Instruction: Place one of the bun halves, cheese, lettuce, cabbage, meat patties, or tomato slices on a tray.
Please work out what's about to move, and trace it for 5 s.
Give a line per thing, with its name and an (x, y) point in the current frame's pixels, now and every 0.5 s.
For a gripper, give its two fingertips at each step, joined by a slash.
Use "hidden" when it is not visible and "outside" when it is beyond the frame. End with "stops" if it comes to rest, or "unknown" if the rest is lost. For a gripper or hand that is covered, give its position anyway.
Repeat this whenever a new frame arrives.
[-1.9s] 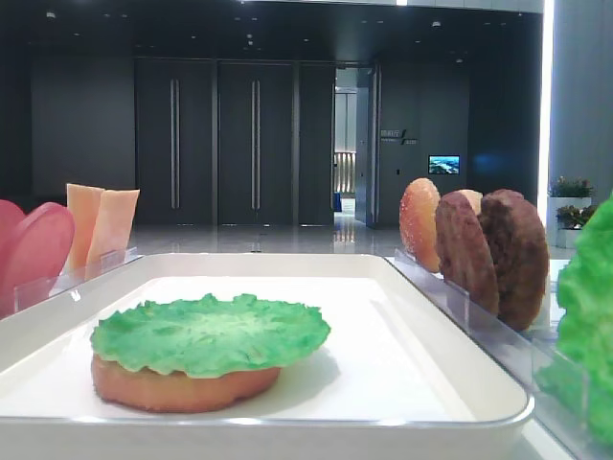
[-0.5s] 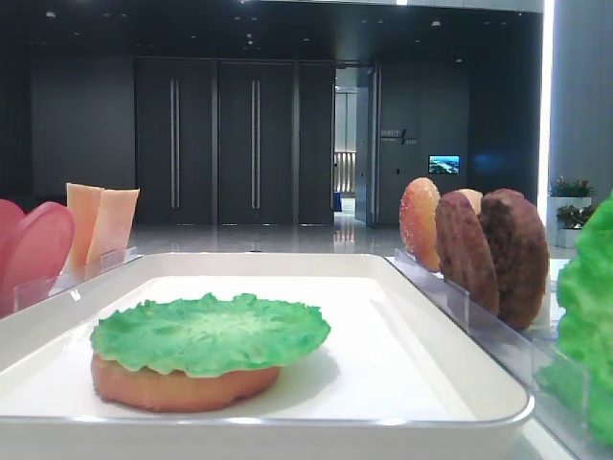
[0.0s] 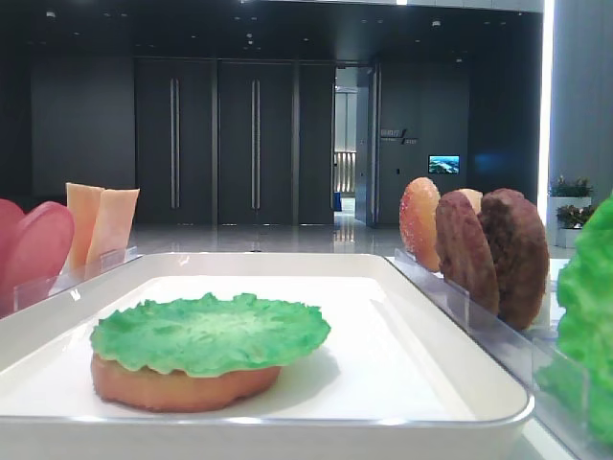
robot's left gripper: outside outside outside outside outside/(25, 154) (3, 181)/(86, 181) (11, 224)/(96, 224) (14, 249)/(98, 250) (39, 240)/(89, 240) outside/(45, 263) (2, 256)/(25, 260)

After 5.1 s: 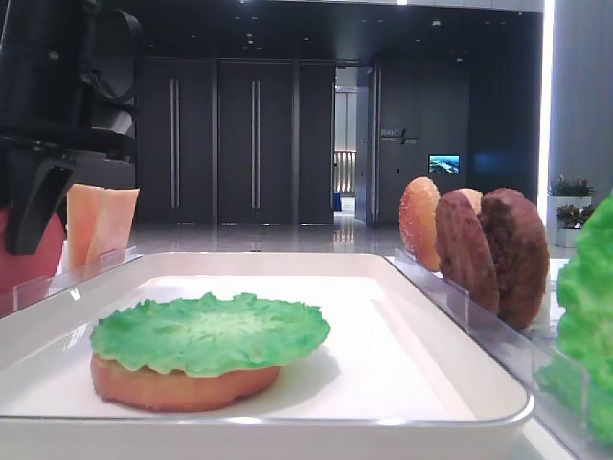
red tomato slice: (24, 260) (24, 259) (33, 253) (48, 197) (40, 106) (23, 63) (73, 75) (113, 113) (183, 172) (235, 232) (250, 265)
robot's left gripper: (5, 256)/(15, 258) (5, 256)/(12, 257) (22, 252)/(28, 253) (36, 199)/(43, 199) (27, 100)/(34, 100) outside (30, 72)/(38, 68) (92, 116)/(99, 110) (188, 170)/(195, 164) (227, 235)/(233, 228) (243, 264)/(249, 257)

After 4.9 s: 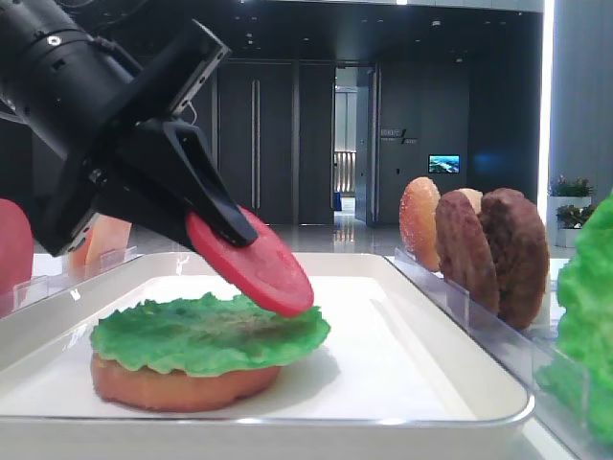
red tomato slice: (250, 260) (250, 280) (245, 281) (233, 301) (228, 312) (226, 322) stops
robot's left gripper: (241, 256)/(248, 249) (241, 280)/(248, 273) (236, 286)/(248, 272) (196, 325)/(262, 255) (166, 338)/(241, 267) (117, 317)/(198, 253) outside/(50, 167) outside outside outside outside

